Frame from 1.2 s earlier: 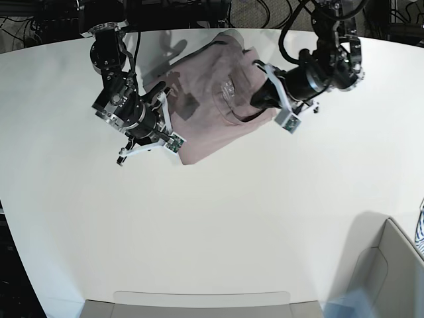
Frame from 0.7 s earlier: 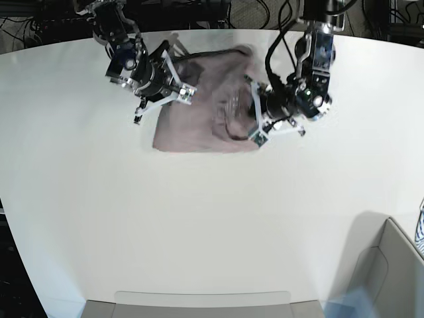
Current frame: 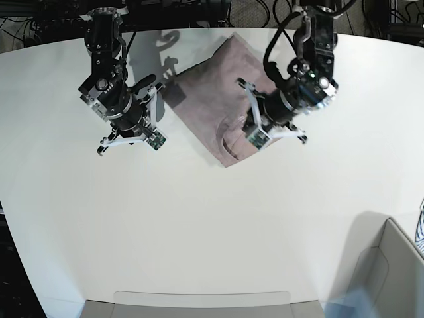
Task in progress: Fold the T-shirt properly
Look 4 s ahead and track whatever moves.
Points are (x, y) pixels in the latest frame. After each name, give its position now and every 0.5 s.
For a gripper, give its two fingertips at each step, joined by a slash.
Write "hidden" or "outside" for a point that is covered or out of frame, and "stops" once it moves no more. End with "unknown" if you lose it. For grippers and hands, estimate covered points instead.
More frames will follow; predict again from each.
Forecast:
pink T-shirt: (229, 98) (236, 99) (238, 99) (246, 111) (297, 144) (314, 151) (320, 150) stops
robot's left gripper: (246, 124)/(245, 124) (246, 80)/(245, 79) (273, 115)/(273, 115) (227, 83)/(227, 83) (292, 127)/(292, 126) (328, 145)/(328, 145) (348, 69)/(348, 68) outside outside
robot's right gripper: (148, 137)/(148, 137) (183, 111)/(183, 112) (148, 130)/(148, 130) (115, 114)/(115, 114) (117, 106)/(117, 106) (119, 109)/(119, 109) (134, 26)/(134, 26) outside outside

